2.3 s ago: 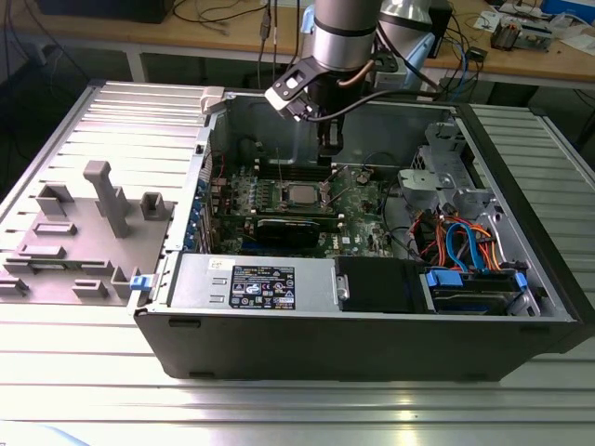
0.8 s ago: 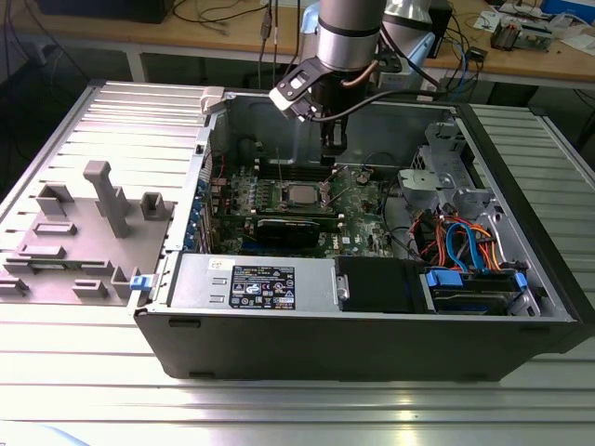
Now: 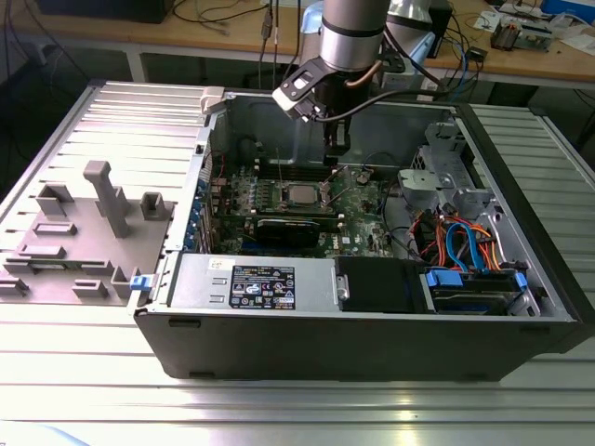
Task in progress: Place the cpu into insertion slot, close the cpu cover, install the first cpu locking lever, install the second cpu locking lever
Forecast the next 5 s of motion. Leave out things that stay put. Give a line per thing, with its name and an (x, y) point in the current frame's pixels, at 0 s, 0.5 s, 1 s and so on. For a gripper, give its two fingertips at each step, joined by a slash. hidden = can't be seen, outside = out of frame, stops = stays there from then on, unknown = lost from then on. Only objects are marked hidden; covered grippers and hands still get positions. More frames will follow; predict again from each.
gripper: (329, 164)/(329, 164) (330, 164)/(330, 164) (330, 164)/(330, 164) (330, 164)/(330, 164) (331, 164)/(331, 164) (335, 164)/(335, 164) (339, 164)/(339, 164) (341, 164)/(341, 164) (344, 165)/(344, 164) (346, 165)/(346, 164) (351, 165)/(351, 165)

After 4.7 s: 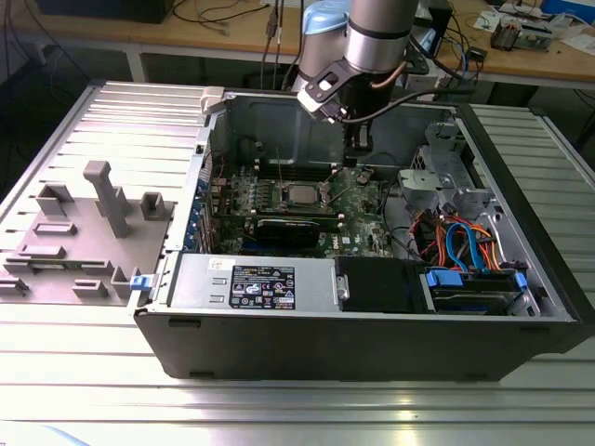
gripper: (349, 165)/(349, 165) (351, 165)/(351, 165) (351, 165)/(351, 165) (351, 165)/(351, 165) (351, 165)/(351, 165) (352, 165)/(352, 165) (357, 166)/(357, 166) (358, 167)/(358, 166) (361, 167)/(361, 167) (365, 168)/(365, 168) (365, 171)/(365, 171)

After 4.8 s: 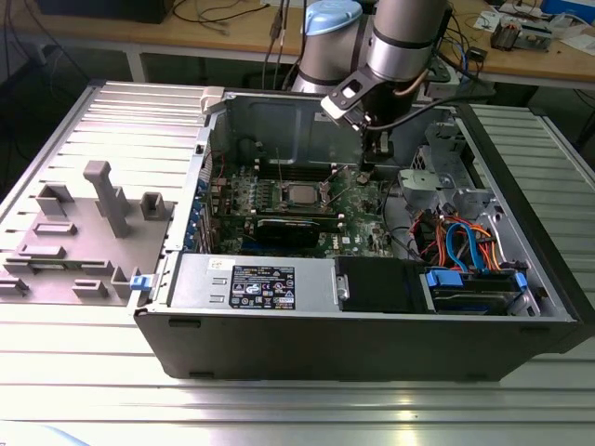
gripper: (366, 170)/(366, 170) (365, 174)/(365, 174) (364, 175)/(364, 175) (364, 176)/(364, 175) (364, 176)/(364, 175) (362, 177)/(361, 177) (356, 177)/(356, 177) (356, 177)/(356, 177) (356, 177)/(356, 177) (354, 177)/(354, 177) (348, 177)/(348, 177)

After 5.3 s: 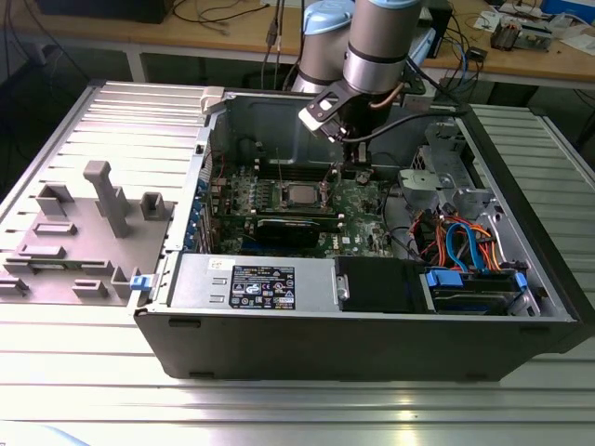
metal CPU socket cover: (329, 182) (327, 182) (324, 183) (319, 186) (314, 189) (308, 192) (304, 194) stops
gripper: (347, 177)/(347, 177) (344, 177)/(344, 177) (337, 177)/(337, 176) (331, 176)/(331, 176) (329, 176)/(329, 176) (322, 179)/(322, 179) (314, 182)/(314, 182) (307, 185)/(307, 185) (299, 189)/(299, 189) stops

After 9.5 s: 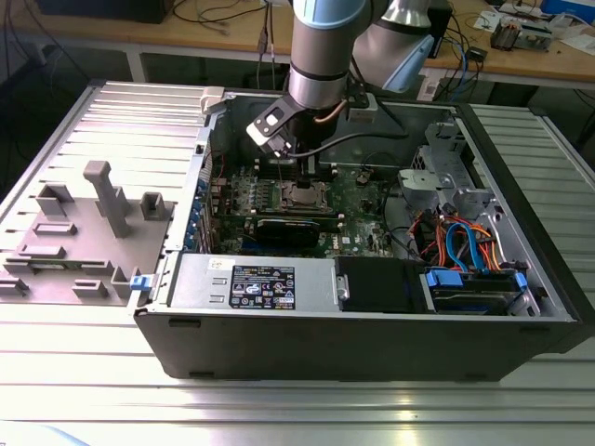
gripper: (303, 187)/(303, 187) (303, 185)/(303, 185) (303, 184)/(303, 184) (303, 184)/(303, 183) (303, 182)/(303, 182) (303, 182)/(303, 182) (303, 180)/(303, 180) (304, 177)/(304, 176) (304, 172)/(304, 172) stops

